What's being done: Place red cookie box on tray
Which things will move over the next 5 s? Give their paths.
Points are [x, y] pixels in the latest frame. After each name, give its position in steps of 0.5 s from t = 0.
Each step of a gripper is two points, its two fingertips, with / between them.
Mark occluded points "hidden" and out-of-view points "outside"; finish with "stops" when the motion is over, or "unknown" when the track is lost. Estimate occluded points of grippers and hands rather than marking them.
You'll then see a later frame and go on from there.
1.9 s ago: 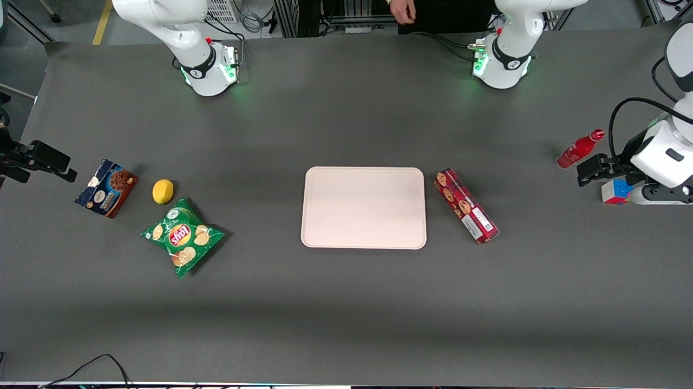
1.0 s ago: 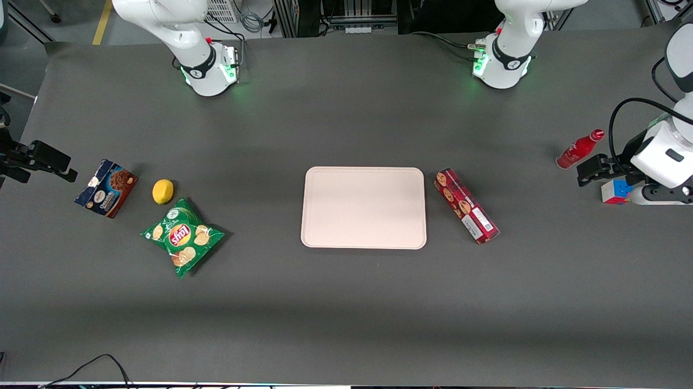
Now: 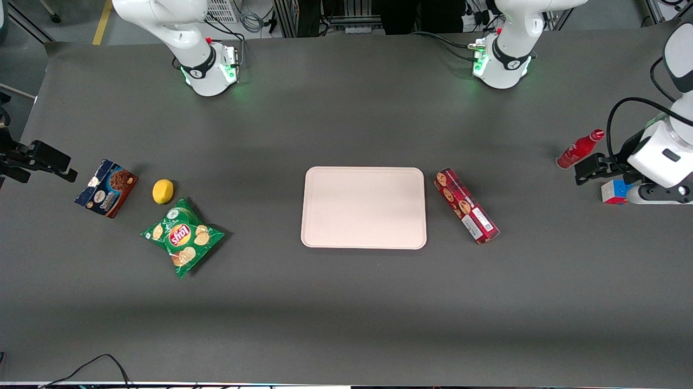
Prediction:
gripper: [578, 181]/[622, 180] [525, 179]/[566, 174] [475, 183]/[510, 168] [467, 195]/[494, 176] [462, 201]/[488, 183] [456, 213]/[481, 197] [459, 218]/[484, 203] [456, 216]/[480, 202] [455, 214]/[478, 200] [459, 209]/[469, 204] [462, 210]/[472, 204]

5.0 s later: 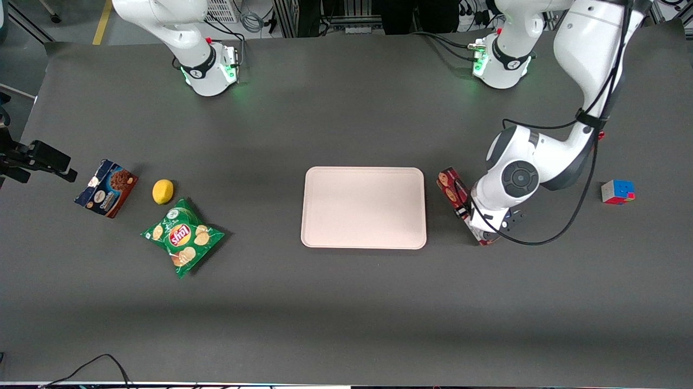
red cookie box: [467, 206] [488, 194] [498, 184] [462, 169] [422, 170] [408, 182] [406, 194] [404, 201] stops
gripper: [462, 210]/[472, 204] [484, 201]/[496, 195] [494, 188]/[508, 182] [456, 173]/[472, 172] [411, 168]/[426, 170] [401, 183]/[414, 184] [398, 196]/[410, 196] [398, 203]/[410, 203] [397, 205]/[408, 206] [396, 207]/[409, 207] [392, 208]/[420, 208]

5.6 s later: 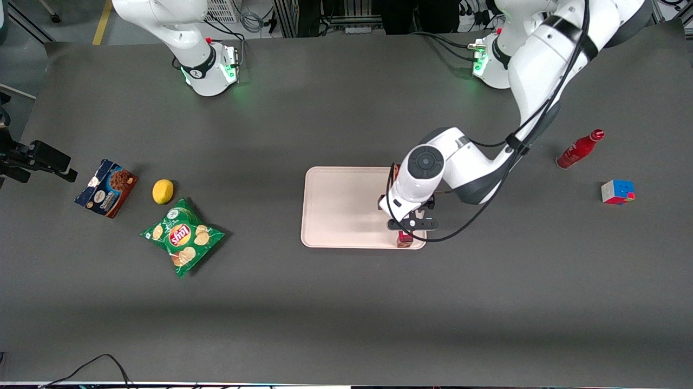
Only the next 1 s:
gripper: [389, 210]/[418, 210] [392, 179]/[428, 181] [478, 156]/[521, 163]

